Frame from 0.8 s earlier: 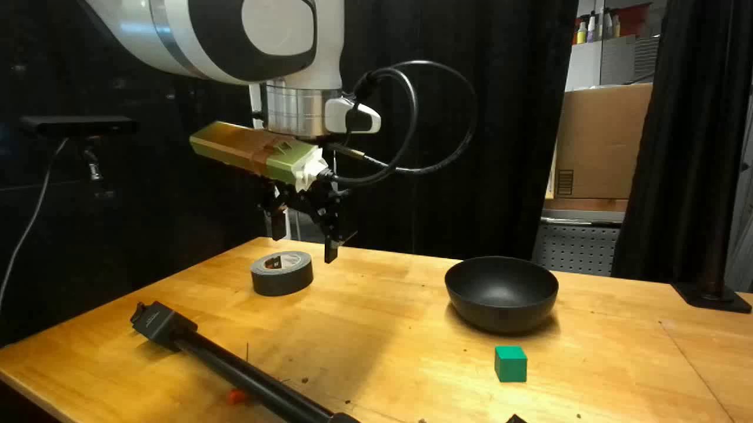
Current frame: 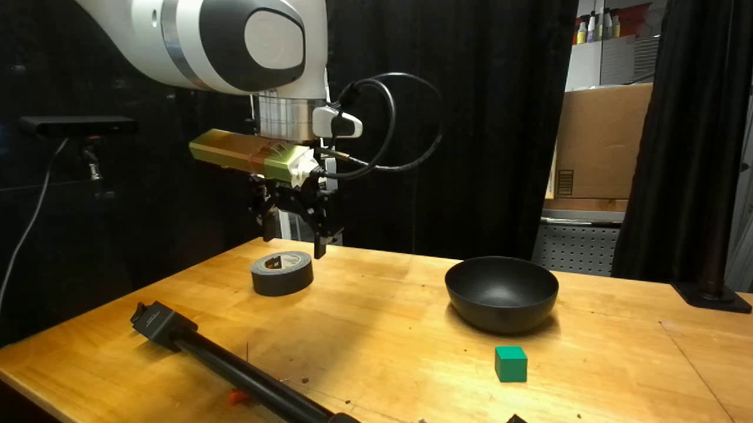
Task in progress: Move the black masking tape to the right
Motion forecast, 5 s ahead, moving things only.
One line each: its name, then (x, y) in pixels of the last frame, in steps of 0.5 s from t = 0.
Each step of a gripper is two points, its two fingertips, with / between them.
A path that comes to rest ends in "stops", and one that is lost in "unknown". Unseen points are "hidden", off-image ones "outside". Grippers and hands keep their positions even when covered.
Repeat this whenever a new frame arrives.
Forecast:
gripper: (320, 255)/(272, 240) (323, 235)/(278, 226) (332, 224)/(291, 218) (330, 237)/(292, 232) (315, 248)/(278, 243) (311, 272)/(273, 267) (306, 280)/(267, 275) (308, 273)/(268, 270) stops

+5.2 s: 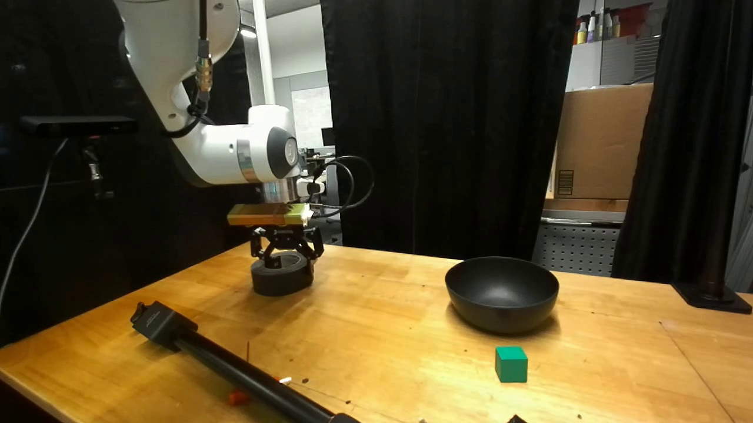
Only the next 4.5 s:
roll of black tape: (282, 273) (281, 274) (279, 276) (329, 275) (385, 273) (394, 273) (395, 281) (394, 286) stops
gripper: (310, 272)/(272, 273) (310, 279)/(287, 279) (310, 280)/(297, 280) (361, 282)/(348, 281) (423, 284)/(409, 282) (427, 285)/(413, 282) (426, 294)/(411, 291) (425, 300)/(410, 297) (432, 298)/(406, 292) (432, 298)/(406, 292)

